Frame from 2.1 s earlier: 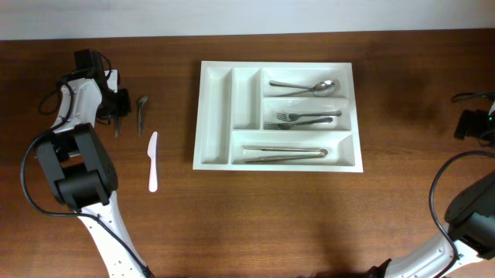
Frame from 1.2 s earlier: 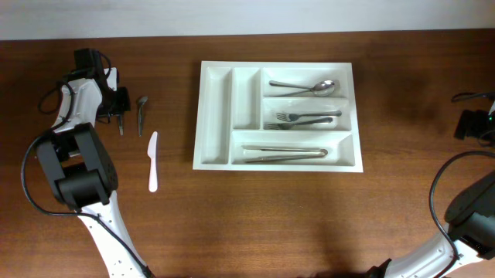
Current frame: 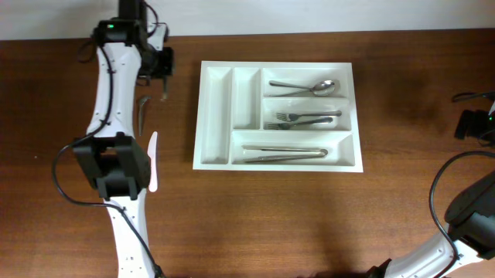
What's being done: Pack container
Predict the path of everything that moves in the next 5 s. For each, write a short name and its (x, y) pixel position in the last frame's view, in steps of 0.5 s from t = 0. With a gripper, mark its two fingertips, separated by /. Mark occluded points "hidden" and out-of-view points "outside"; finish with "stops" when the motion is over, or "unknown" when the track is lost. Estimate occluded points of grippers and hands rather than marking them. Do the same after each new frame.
small metal teaspoon: (166, 76) (201, 86) (214, 95) (216, 107) (218, 120) stops
robot's left gripper: (169, 73)/(171, 73) (212, 85)/(214, 85) (217, 90)/(219, 90) (216, 97)/(221, 98) (210, 83)/(226, 83) (138, 64)/(164, 61) (99, 81)/(133, 76) (105, 81)/(140, 78) (120, 101)/(153, 99) (129, 109)/(161, 110) (128, 106)/(160, 108)

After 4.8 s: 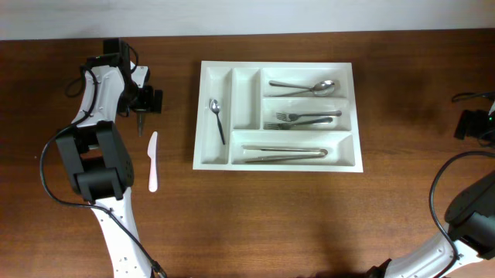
small metal teaspoon: (142, 114) (142, 114) (142, 114) (141, 114) (141, 114) (139, 107) (168, 94) (200, 89) (215, 100) (223, 114) (223, 114)
robot's left gripper: (128, 109)/(160, 110) (128, 107)/(160, 108) (129, 110)/(160, 111) (137, 110)/(152, 111) (143, 110)/(146, 110) (143, 104)/(143, 104) (159, 76)/(159, 76) (211, 89)/(211, 89) (214, 90)/(216, 90) (173, 75)/(208, 75) (138, 62)/(176, 57)

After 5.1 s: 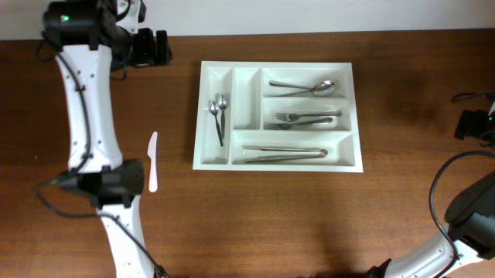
robot's left gripper: (135, 61)/(174, 56) (122, 129)/(164, 123) (139, 157)/(175, 151) (143, 165)/(177, 158) (132, 163)/(166, 158) (131, 162)/(165, 158) (138, 161)/(173, 158) (140, 164)/(174, 161) (140, 163)/(174, 160) (141, 165)/(174, 161) (153, 162)/(162, 161)

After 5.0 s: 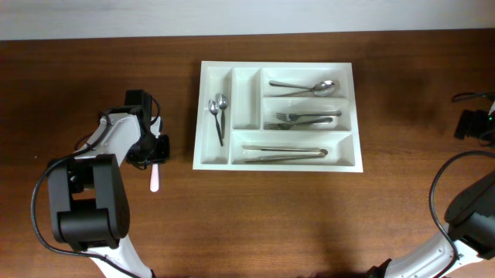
white plastic knife: (155, 161) (156, 161) (166, 103) (225, 76) (247, 70) (246, 85) (245, 100) stops
robot's left gripper: (153, 162)/(162, 161) (156, 161)/(158, 161) (159, 94)/(162, 94) (236, 76)/(239, 76) (248, 73)/(250, 73) (247, 82)/(251, 82) (241, 77)/(257, 77) (201, 45)/(239, 50) (108, 74)/(156, 69) (92, 146)/(145, 139) (111, 201)/(157, 193)

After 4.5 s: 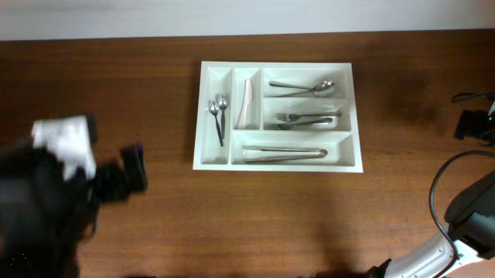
robot's left gripper: (92, 146)/(145, 139) (111, 201)/(157, 193) (118, 196)/(165, 195) (144, 166)/(184, 176) (152, 172)/(190, 187) (140, 178)/(181, 188) (128, 182)/(171, 187) (122, 185)/(165, 187) stops

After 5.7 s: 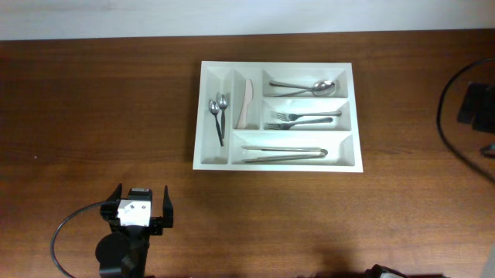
robot's right gripper: (474, 94)/outside (489, 110)/outside outside (468, 164)/outside (416, 156)/(483, 150) (371, 167)/(422, 156) (363, 160)/(409, 155) (357, 162)/(400, 158) (347, 169)/(386, 167) stops

